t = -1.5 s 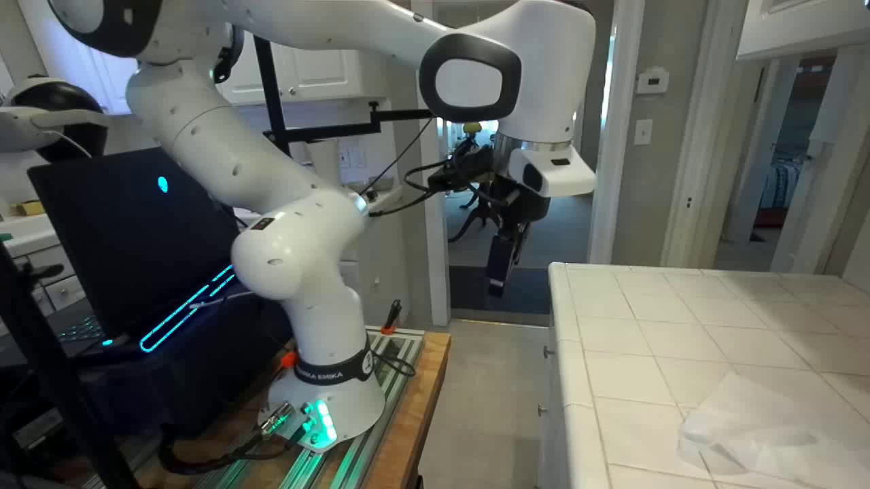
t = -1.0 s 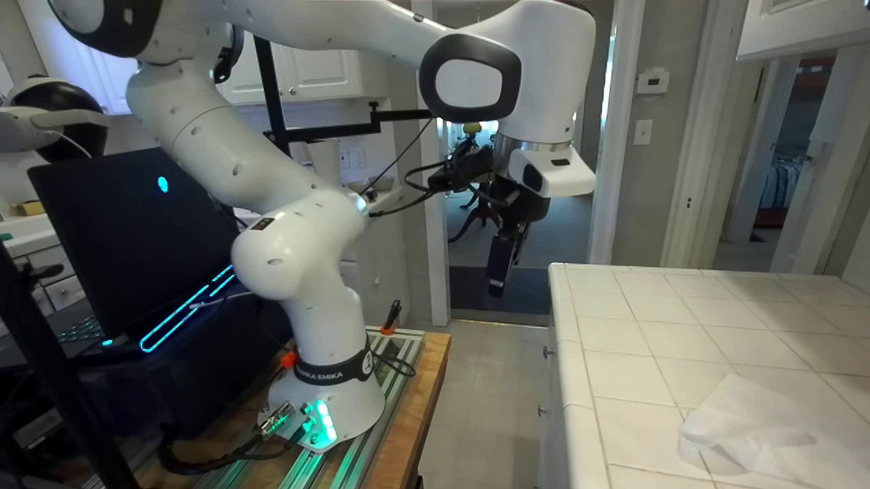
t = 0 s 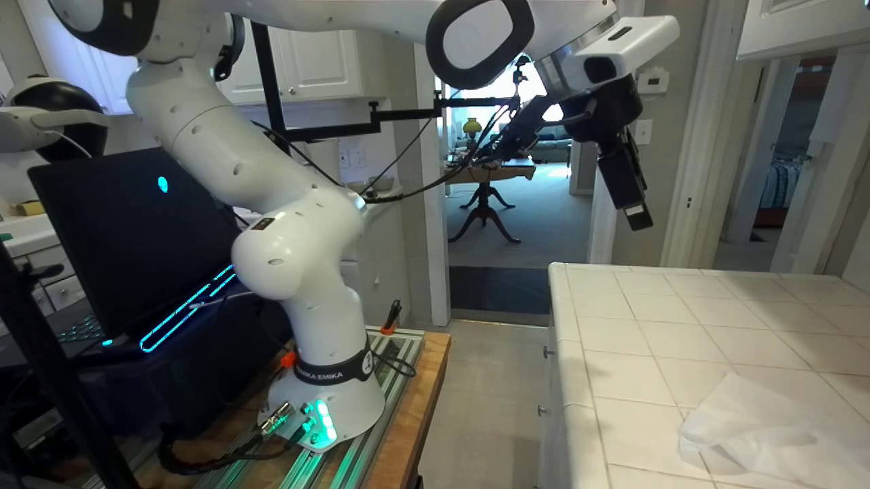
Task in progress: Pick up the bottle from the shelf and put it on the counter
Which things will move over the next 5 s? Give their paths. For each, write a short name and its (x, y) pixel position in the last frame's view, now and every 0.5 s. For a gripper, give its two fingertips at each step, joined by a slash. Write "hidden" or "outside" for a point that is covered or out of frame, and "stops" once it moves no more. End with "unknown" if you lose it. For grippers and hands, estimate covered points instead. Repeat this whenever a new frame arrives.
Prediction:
gripper: (644, 227)/(640, 194) (659, 215)/(654, 182) (773, 115)/(741, 92) outside/(809, 28) outside outside outside outside outside outside outside

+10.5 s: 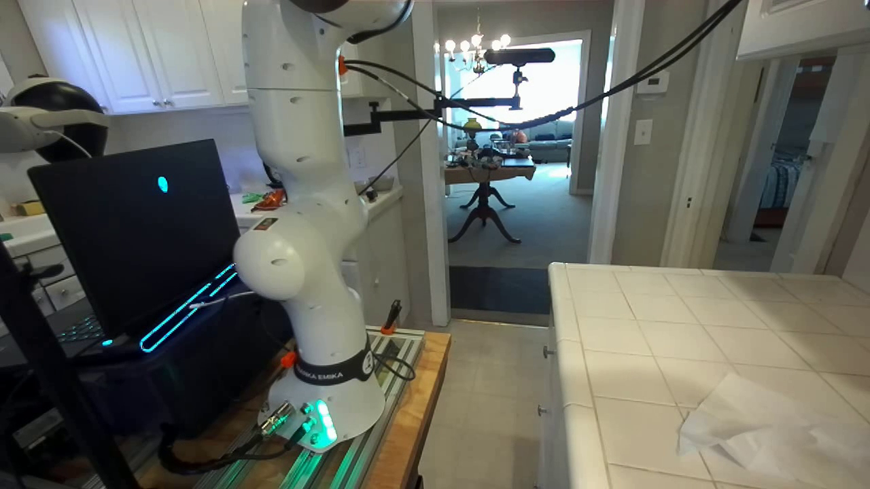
white glue bottle with orange cap: hidden hidden hidden hidden hidden hidden hidden (863, 141) (853, 172) (843, 203) (841, 229)
gripper: outside outside outside outside outside outside outside outside/(868, 127) (843, 202)/(833, 196) (835, 218)/(825, 212) (838, 225)/(828, 219)

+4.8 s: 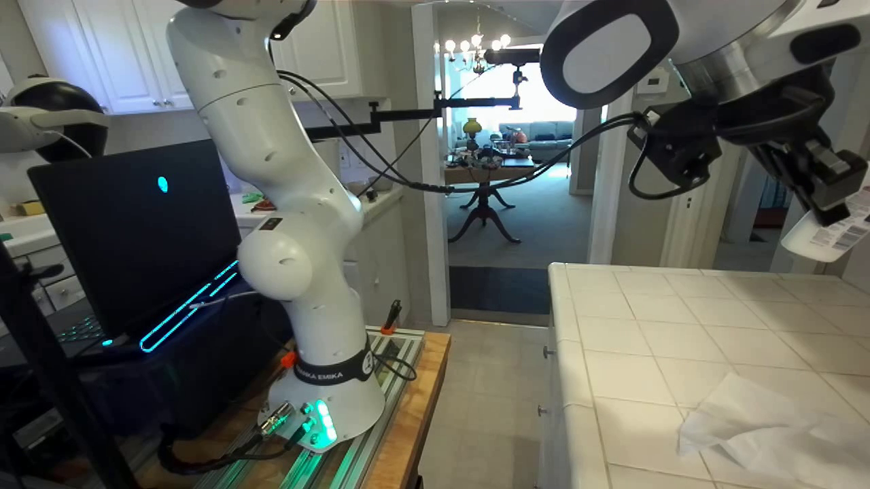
white glue bottle with orange cap: (837, 221) (842, 240) (831, 261) (838, 289) (838, 303) (839, 316) (841, 329) (843, 336) (839, 329) (831, 328) (834, 348)
gripper: (835, 220)/(825, 214) (840, 235)/(831, 229) (821, 267)/(814, 260) (832, 295)/(823, 288) (826, 322)/(818, 314) (830, 325)/(821, 318) (833, 334)/(824, 327) (839, 337)/(830, 330) (838, 336)/(828, 329) (814, 329)/(806, 323) (829, 357)/(820, 351)

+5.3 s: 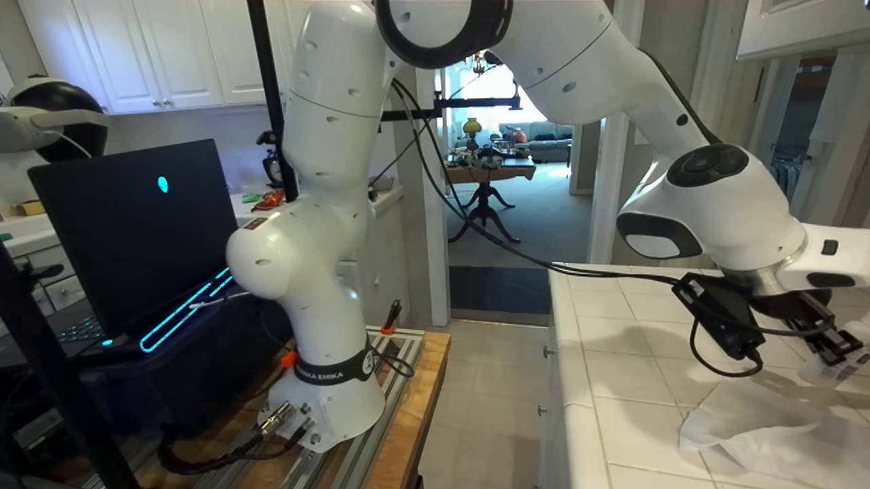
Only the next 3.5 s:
white glue bottle with orange cap: (839, 353) (835, 360) (819, 360) stops
gripper: (832, 360)/(823, 353) (830, 370)/(821, 362) (833, 382)/(801, 355) (845, 379)/(790, 337) (820, 379)/(769, 338) (785, 387)/(744, 342) (771, 362)/(738, 317) (767, 329)/(730, 292)

